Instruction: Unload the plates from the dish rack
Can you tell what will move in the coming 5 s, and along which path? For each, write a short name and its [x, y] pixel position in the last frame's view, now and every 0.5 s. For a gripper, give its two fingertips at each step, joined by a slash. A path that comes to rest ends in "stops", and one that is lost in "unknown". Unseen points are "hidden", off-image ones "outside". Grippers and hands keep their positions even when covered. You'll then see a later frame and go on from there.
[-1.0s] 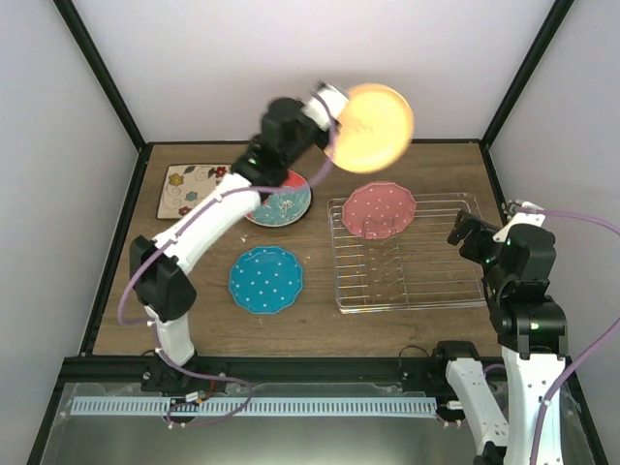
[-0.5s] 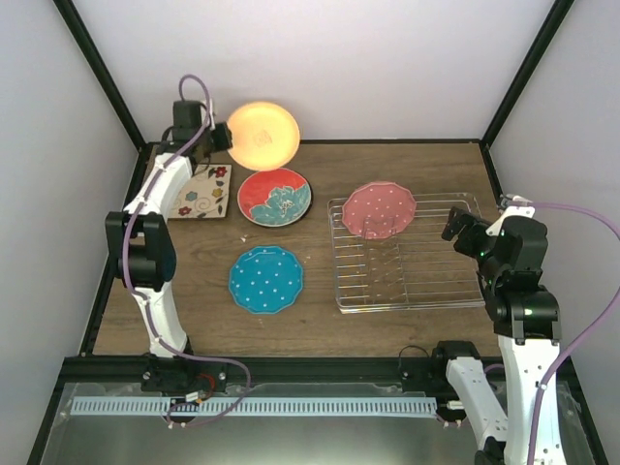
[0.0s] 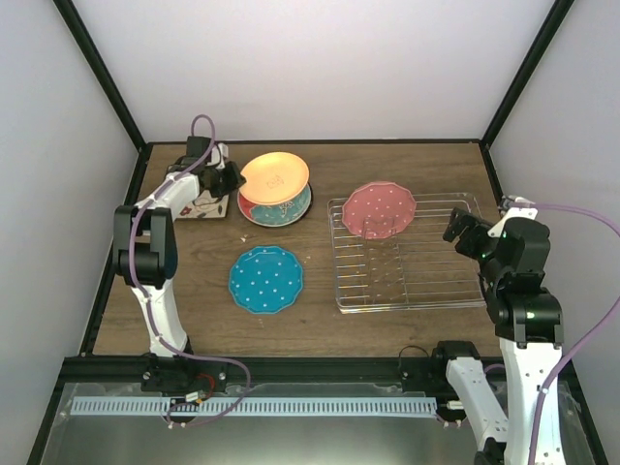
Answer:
yellow round plate: [274, 178] [274, 189] [274, 195] stops
pink polka-dot plate: [379, 210] [379, 210] [379, 210] [379, 210] [379, 210] [379, 210] [379, 210] [382, 207] [395, 175] [253, 116] [251, 223]
robot's left gripper: [243, 181]/[244, 181] [242, 194]/[246, 192] [226, 183]/[251, 173] [274, 92]/[299, 102] [356, 175]/[364, 203] [364, 167]/[371, 196] [370, 186]/[373, 197] [375, 181]/[377, 187] [383, 147]/[385, 153] [219, 96]/[224, 96] [221, 218]/[225, 216]
robot's right gripper: [455, 210]/[497, 226] [459, 215]/[501, 232] [461, 216]/[504, 233] [461, 215]/[503, 233] [463, 223]/[505, 242] [464, 224]/[506, 243] [469, 228]/[512, 248] [470, 230]/[512, 251] [470, 232]/[512, 253] [458, 224]/[498, 242] [443, 212]/[482, 227]

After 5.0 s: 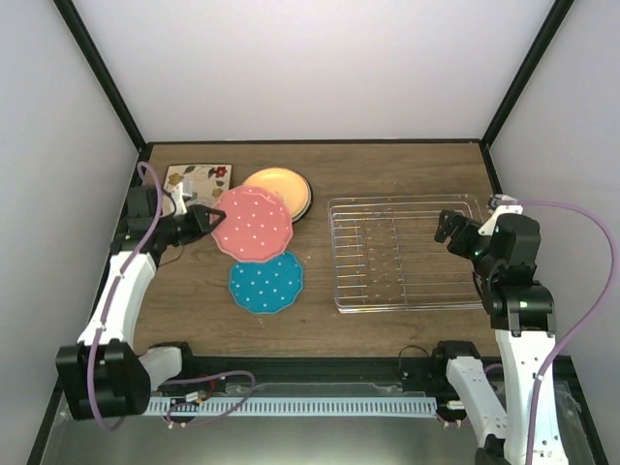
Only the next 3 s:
pink polka-dot plate: [251, 224] [256, 265] [260, 273] [262, 276] stops
robot's left gripper: [221, 217]/[225, 215] [228, 259]/[232, 257] [231, 267]/[235, 265] [232, 271]/[245, 264] [227, 273]/[248, 263] [222, 243]/[250, 236] [210, 185]/[242, 182]
robot's right gripper: [443, 212]/[482, 227] [439, 209]/[478, 221] [440, 209]/[479, 222] [441, 209]/[481, 223] [444, 210]/[483, 223] [438, 214]/[476, 229] [414, 204]/[447, 218]

